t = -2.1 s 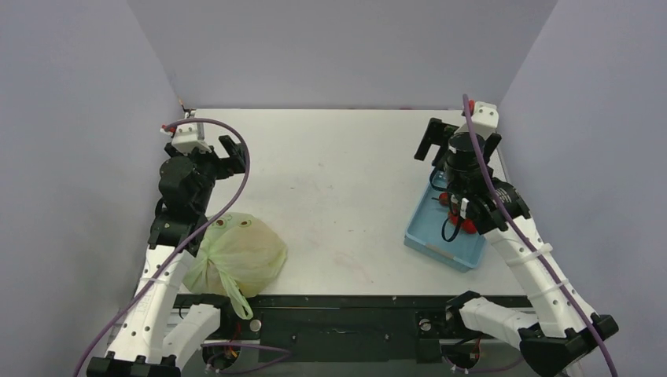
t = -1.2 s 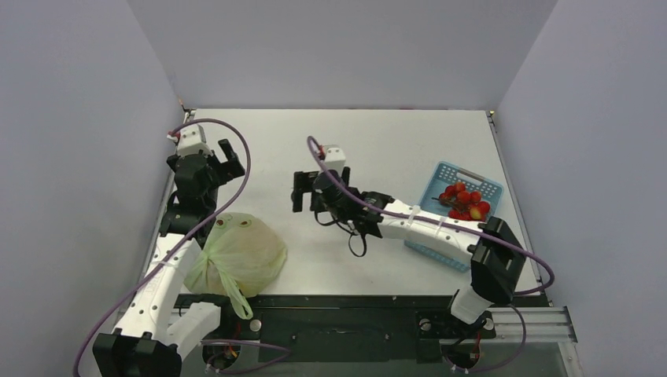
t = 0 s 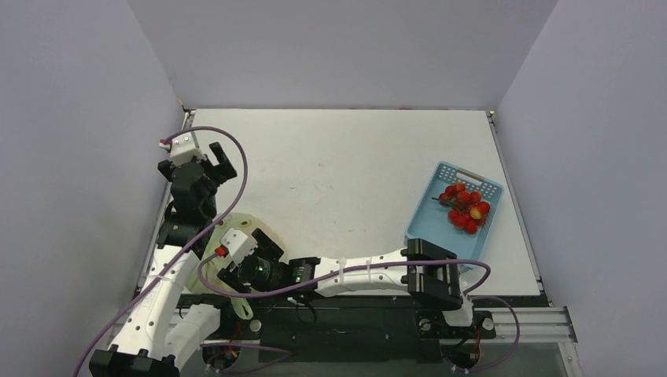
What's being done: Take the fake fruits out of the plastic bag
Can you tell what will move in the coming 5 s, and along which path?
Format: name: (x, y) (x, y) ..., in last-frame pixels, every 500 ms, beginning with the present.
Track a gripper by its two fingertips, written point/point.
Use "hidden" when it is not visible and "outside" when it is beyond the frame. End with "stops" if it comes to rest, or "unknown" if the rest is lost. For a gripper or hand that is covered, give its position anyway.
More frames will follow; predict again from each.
pale green plastic bag: (235, 257) (240, 253) (245, 248) (274, 238) (304, 228) (317, 224) stops
yellow fake banana: hidden hidden (261, 271) (291, 261) (322, 251) (336, 247) stops
left gripper: (215, 144)/(232, 172) (228, 144)/(243, 172) (241, 145)/(253, 173) (264, 157)/(276, 182) (287, 170)/(299, 192) (305, 183)/(312, 204) (320, 197)/(317, 218) (325, 202)/(318, 222) (320, 203)/(315, 218) (315, 204)/(311, 214) (310, 204)/(307, 210)
right gripper: (227, 279)/(261, 234) (252, 250)/(270, 227) (277, 221)/(280, 219) (309, 217)/(312, 214) (341, 213)/(344, 210) (356, 211)/(358, 208) (356, 211)/(358, 208) (355, 211)/(357, 208) (341, 209)/(343, 205) (328, 207)/(330, 202) (323, 204)/(325, 199)

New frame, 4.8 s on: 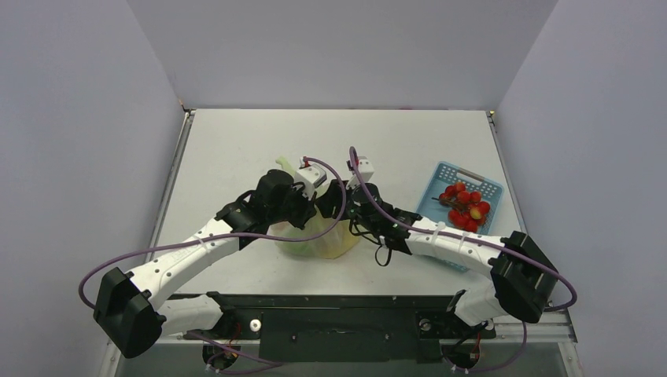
yellow fake banana: (333, 244) (333, 242) (333, 241) (333, 240) (333, 242) (333, 243) (332, 243) (328, 246) (323, 248) (321, 251) (324, 246)
left gripper: (312, 205)/(308, 211) (307, 202)/(304, 208) (302, 199)/(300, 204) (301, 197)/(299, 203) (314, 198)/(313, 216) (318, 197)/(315, 212) (307, 197)/(305, 204) (288, 191)/(286, 196) (286, 191)/(284, 195) stops
right gripper: (319, 205)/(321, 200) (333, 200)/(334, 196) (346, 196)/(347, 192) (355, 193)/(355, 190) (342, 201)/(342, 197) (340, 202)/(340, 198) (352, 198)/(352, 194) (367, 198)/(365, 192) (358, 210)/(350, 196) (334, 222)/(326, 205) (353, 218)/(352, 205)

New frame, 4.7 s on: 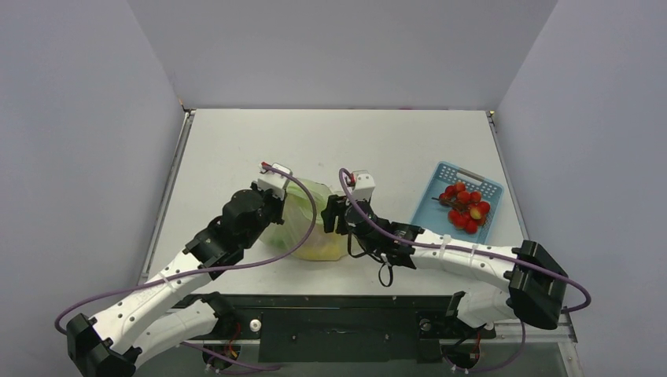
pale green plastic bag: (310, 222) (323, 216) (319, 215) (316, 214) (312, 220) (311, 225) (311, 225) (311, 225) (313, 226) (308, 234) (304, 236)
yellow fake banana: (319, 251) (329, 242) (325, 243) (321, 245) (314, 251) (311, 253) (311, 253) (311, 254) (313, 255) hidden hidden
orange-yellow fake fruit: hidden hidden hidden (333, 202) (330, 208) (328, 211) hidden hidden (328, 209) (324, 218) (322, 223)
left gripper: (286, 191)/(283, 195) (278, 195)/(276, 199) (278, 195)/(276, 199) (278, 195)/(276, 199) (283, 195)/(283, 214) (297, 178)/(301, 204) (311, 175)/(329, 204) (306, 192)/(323, 214) (291, 207)/(292, 215) (274, 227)/(272, 232) (273, 237)/(271, 241)
right gripper: (327, 231)/(324, 211) (377, 206)/(377, 200) (370, 223)/(365, 211) (362, 239)/(353, 223) (350, 250)/(343, 234) (346, 259)/(338, 242) (350, 263)/(340, 246) (348, 263)/(337, 247) (339, 263)/(326, 248) (329, 270)/(320, 253) (320, 273)/(316, 259)

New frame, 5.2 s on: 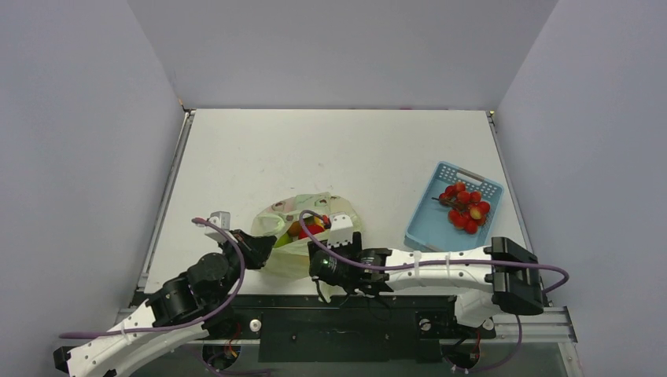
pale green plastic bag: (304, 236) (306, 223) (299, 209) (297, 218) (301, 221) (301, 221) (301, 221) (301, 221) (302, 220) (304, 218) (304, 185)
red fake apple: (311, 233) (298, 221) hidden hidden (296, 218) (296, 218) (296, 218) (296, 218) (293, 217) (289, 213) (297, 185)
orange-yellow fake fruit: (321, 223) (326, 208) hidden (326, 196) (330, 200) (330, 200) (330, 200) (330, 200) (330, 199) (328, 198) hidden
light green fake apple: (282, 243) hidden hidden hidden hidden hidden hidden hidden hidden hidden (276, 190)
left gripper: (275, 236)/(273, 241) (264, 196)/(262, 200) (241, 181)/(239, 185) (230, 197)/(233, 202) (223, 189)/(237, 196) (229, 154)/(254, 177) (250, 147)/(258, 175) (270, 150)/(287, 160) (279, 168)/(292, 170) (270, 187)/(274, 185) (260, 173)/(262, 177)
right gripper: (317, 273)/(316, 265) (325, 225)/(325, 220) (339, 180)/(339, 177) (363, 204)/(363, 201) (372, 201)/(372, 198) (371, 204)/(371, 201) (372, 207)/(372, 204) (372, 208)/(372, 205) (369, 204)/(369, 201) (362, 195)/(362, 191) (358, 176)/(358, 173)

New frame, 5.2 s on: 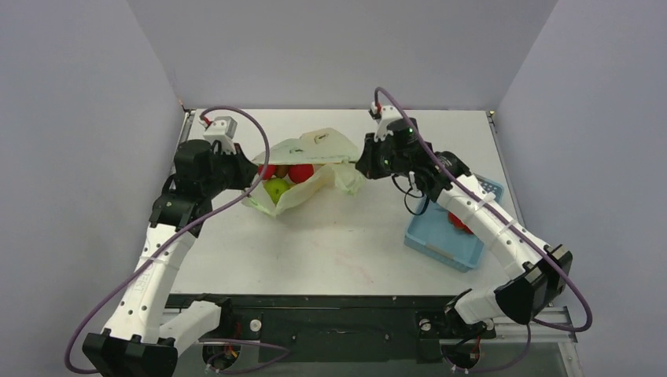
pale green plastic bag: (304, 169) (312, 181) (311, 181) (312, 180) (312, 180) (312, 180) (313, 187) (316, 200) (317, 209) stops
red fake apple: (300, 172) (308, 187) (310, 186) (308, 188) hidden hidden hidden hidden (310, 211) stops
yellow fake banana: hidden (302, 197) (302, 198) (302, 198) (302, 198) (303, 199) (306, 206) (310, 216) (314, 223) stops
left gripper: (255, 167)/(256, 173) (247, 183)/(259, 194) (224, 184)/(255, 204) (239, 202)/(272, 226) (274, 197)/(295, 221) (278, 204)/(286, 216) (269, 223)/(273, 227) (274, 240)/(277, 244) (277, 252)/(279, 256) stops
right gripper: (356, 168)/(356, 164) (369, 196)/(369, 192) (368, 197)/(374, 194) (364, 226)/(382, 224) (361, 245)/(379, 242) (358, 234)/(368, 231) (358, 220)/(365, 218) (356, 214)/(369, 215) (343, 222)/(359, 223) (314, 245)/(330, 239) (311, 236)/(329, 229)

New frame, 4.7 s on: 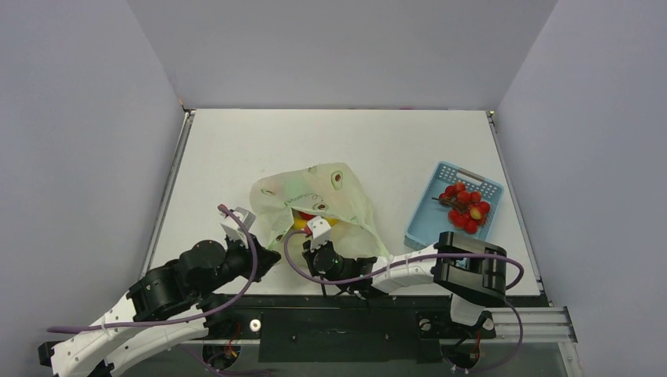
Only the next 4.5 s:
pale green plastic bag: (315, 211) (313, 213) (311, 210) (307, 202) stops
red fake apple: (310, 213) (310, 216) hidden hidden hidden (310, 216) (355, 213) (422, 188) hidden (427, 215)
left gripper: (278, 252)/(280, 256) (279, 252)/(281, 256) (278, 252)/(280, 256) (278, 252)/(280, 256) (278, 252)/(280, 256) (278, 250)/(280, 254) (274, 245)/(276, 249) (271, 241)/(273, 245) stops
right gripper: (307, 245)/(324, 237) (314, 228)/(333, 221) (303, 208)/(341, 201) (297, 207)/(332, 192) (295, 206)/(329, 191) (300, 219)/(323, 209) (345, 223)/(366, 210) (407, 198)/(434, 195) (412, 212)/(434, 206) (414, 213)/(437, 214)

